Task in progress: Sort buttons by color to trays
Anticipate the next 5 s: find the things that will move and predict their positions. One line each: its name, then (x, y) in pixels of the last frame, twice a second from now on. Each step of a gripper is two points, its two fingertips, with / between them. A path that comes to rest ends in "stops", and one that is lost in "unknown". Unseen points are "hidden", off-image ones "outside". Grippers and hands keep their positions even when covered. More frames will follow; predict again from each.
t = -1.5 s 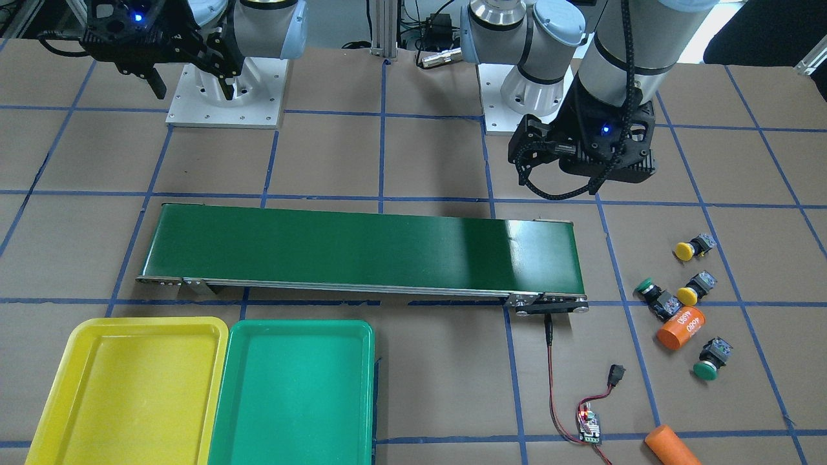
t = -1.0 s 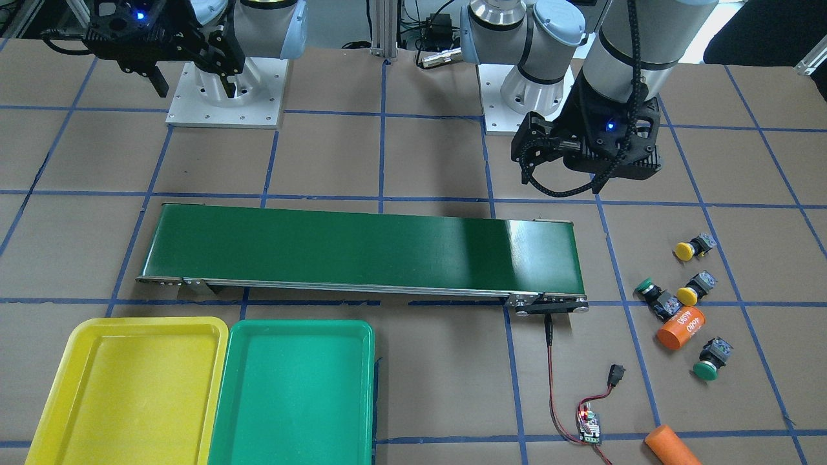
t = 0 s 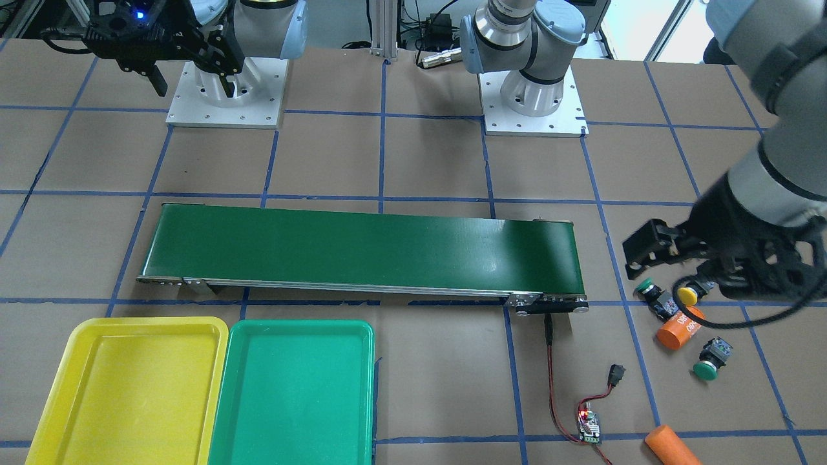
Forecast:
plain orange cylinder: (673, 448) (673, 448) (673, 448) (673, 448) (673, 448) (670, 421) (664, 374) (631, 313) (568, 252) (549, 247) (530, 242)
robot's left gripper: (694, 277)/(629, 274) (759, 361)/(701, 364) (741, 420)/(694, 434) (713, 437)/(674, 461) (694, 443)/outside (682, 448)/outside (673, 411)/(656, 428) (638, 301)/(627, 323) (565, 240)/(558, 263) (542, 231)/(537, 254) (544, 227)/(535, 257)

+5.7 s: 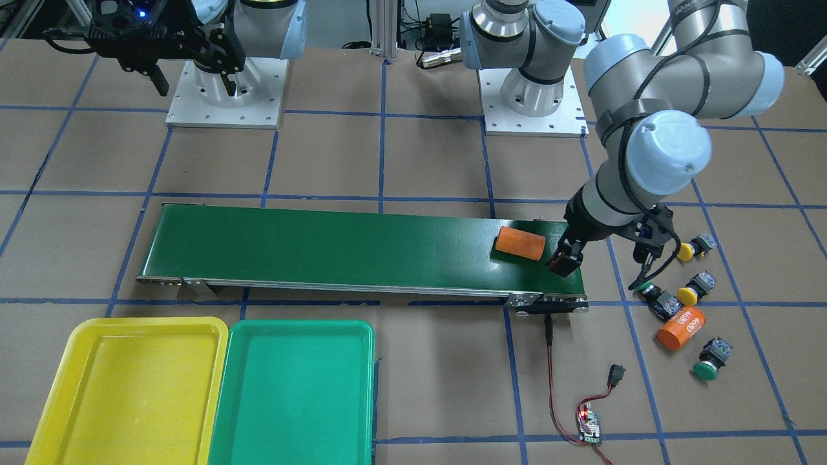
plain orange cylinder: (521, 243) (509, 248) (500, 249) (491, 247) (482, 246) (473, 246) (464, 245) (456, 245) (445, 245) (434, 244) (425, 243)
orange cylinder marked 4680: (681, 328) (681, 328) (681, 328) (681, 328) (681, 328) (681, 328) (680, 327) (677, 324) (624, 295) (564, 264) (546, 259)
robot's left gripper: (584, 225)/(564, 266) (698, 257)/(657, 277) (763, 307)/(710, 300) (747, 326)/(698, 306) (708, 327)/(665, 303) (699, 341)/(657, 315) (694, 344)/(657, 321) (681, 332)/(658, 317) (628, 304)/(606, 285) (559, 267)/(545, 245) (543, 261)/(531, 240)

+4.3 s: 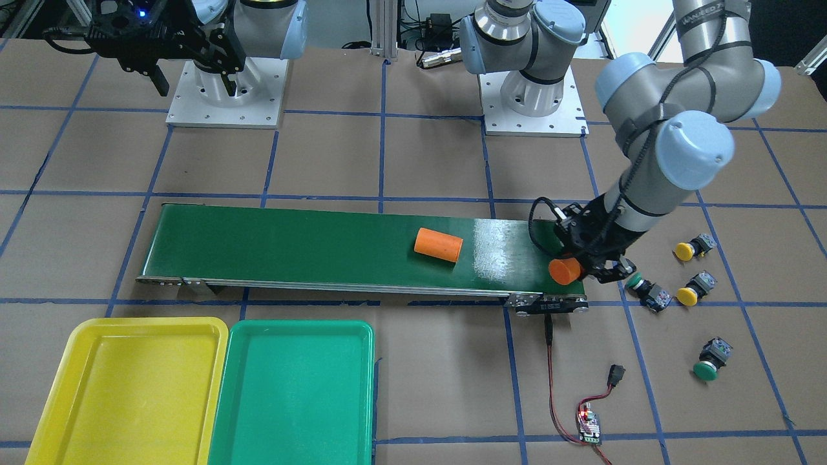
plain orange cylinder: (438, 244) (429, 244) (419, 243) (410, 243) (401, 243) (391, 243) (383, 242) (375, 242) (367, 242) (356, 241) (345, 241)
orange cylinder marked 4680: (572, 266) (554, 261) (536, 256) (522, 253) (513, 252) (504, 251) (496, 251) (488, 251) (479, 251) (468, 250) (458, 250)
green push button: (650, 292) (650, 292) (650, 292) (650, 292) (650, 292) (650, 292) (650, 292) (650, 292) (650, 292) (604, 276) (557, 261)
robot's left gripper: (582, 278)/(564, 258) (549, 261)/(536, 239) (544, 266)/(525, 235) (596, 274)/(554, 241) (677, 271)/(632, 248) (691, 271)/(650, 272) (679, 279)/(647, 295) (666, 284)/(637, 300) (652, 289)/(639, 297) (629, 274)/(617, 284) (557, 253)/(546, 266)

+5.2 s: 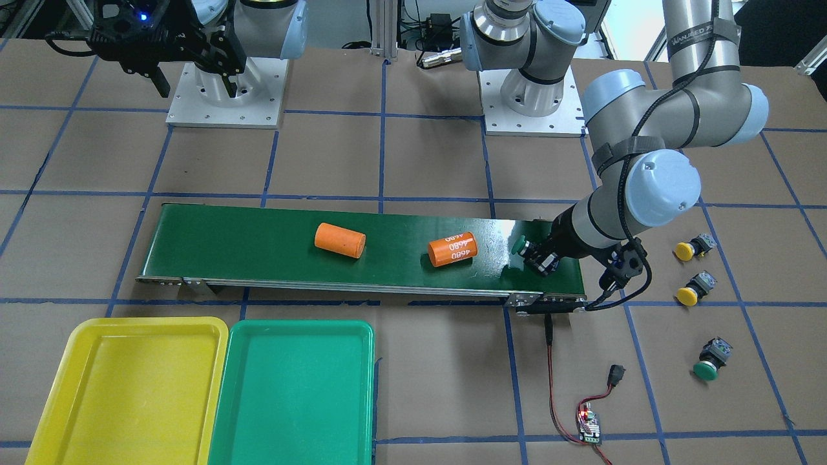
plain orange cylinder: (340, 240) (330, 240) (321, 239) (312, 239) (303, 238) (294, 238) (286, 238) (278, 237) (268, 236) (257, 236) (249, 235)
orange cylinder marked 4680: (452, 249) (443, 249) (434, 248) (425, 248) (416, 247) (407, 247) (398, 247) (391, 246) (381, 245) (371, 245) (361, 244)
green push button: (535, 253) (523, 254) (510, 254) (501, 254) (493, 254) (484, 254) (476, 254) (468, 252) (457, 252) (447, 251) (439, 250)
green push button: (712, 358) (712, 358) (712, 358) (712, 358) (712, 358) (712, 358) (710, 355) (695, 334) (632, 295) (566, 262) (543, 254)
robot's left gripper: (539, 249)/(528, 263) (540, 243)/(522, 263) (644, 261)/(609, 284) (733, 314)/(685, 306) (750, 361)/(707, 332) (733, 371)/(695, 340) (715, 365)/(695, 349) (695, 334)/(678, 319) (627, 294)/(612, 276) (570, 273)/(559, 255) (544, 266)/(534, 248)

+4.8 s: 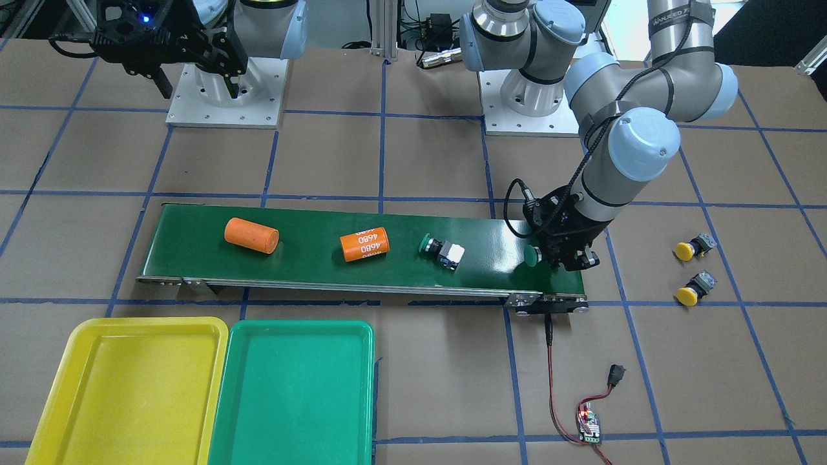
plain orange cylinder: (252, 235) (243, 235) (234, 234) (225, 233) (215, 233) (205, 232) (193, 232) (183, 232) (174, 231) (163, 230) (151, 229)
orange cylinder marked 4680: (364, 244) (356, 244) (347, 243) (338, 242) (328, 242) (318, 242) (307, 242) (297, 241) (288, 240) (277, 240) (267, 240)
green push button: (442, 251) (433, 250) (424, 249) (416, 249) (407, 249) (397, 249) (387, 248) (377, 248) (368, 248) (357, 247) (347, 247)
green push button: (547, 252) (535, 257) (523, 261) (514, 262) (505, 262) (495, 262) (484, 261) (474, 261) (465, 261) (455, 260) (445, 259)
yellow push button: (696, 288) (696, 288) (696, 288) (696, 288) (696, 288) (696, 286) (696, 281) (669, 272) (604, 261) (556, 259) (521, 258)
robot's left gripper: (553, 266)/(543, 248) (554, 276)/(532, 239) (680, 285)/(641, 244) (736, 299)/(700, 261) (719, 310)/(688, 273) (708, 310)/(677, 276) (698, 299)/(683, 285) (677, 287)/(663, 271) (586, 267)/(576, 249) (538, 266)/(528, 247) (595, 284)/(569, 244)

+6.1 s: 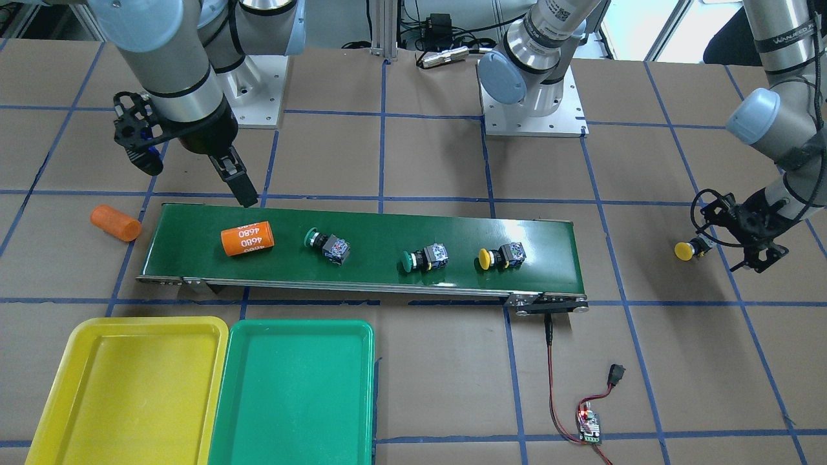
orange cylinder marked 4680: (247, 239) (237, 238) (227, 238) (217, 238) (208, 237) (198, 237) (188, 237) (177, 239) (169, 239) (161, 238) (154, 238)
green push button: (327, 245) (318, 245) (309, 245) (300, 245) (290, 246) (279, 246) (271, 261) (266, 291) (274, 311) (285, 329) (296, 346)
green push button: (425, 258) (416, 258) (406, 258) (397, 257) (388, 257) (378, 257) (369, 257) (360, 256) (351, 255) (342, 255) (333, 254)
yellow push button: (501, 257) (492, 257) (483, 257) (473, 256) (464, 256) (456, 256) (447, 255) (438, 255) (429, 254) (420, 254) (412, 253)
yellow push button: (695, 247) (695, 247) (695, 247) (680, 252) (632, 253) (571, 250) (533, 252) (520, 257) (511, 258) (502, 257) (494, 257)
robot's left gripper: (729, 270)/(698, 235) (716, 268)/(689, 234) (695, 262)/(678, 240) (694, 265)/(682, 250) (608, 264)/(597, 246) (546, 261)/(537, 244) (544, 270)/(526, 238) (542, 253)/(501, 217) (547, 184)/(491, 166) (570, 163)/(510, 153) (571, 161)/(511, 154)
robot's right gripper: (244, 198)/(222, 159) (288, 228)/(269, 188) (295, 249)/(282, 207) (295, 258)/(286, 216) (294, 259)/(286, 218) (289, 256)/(283, 227) (278, 264)/(273, 238) (275, 295)/(270, 268) (289, 341)/(284, 315) (296, 354)/(289, 323) (302, 329)/(290, 286)

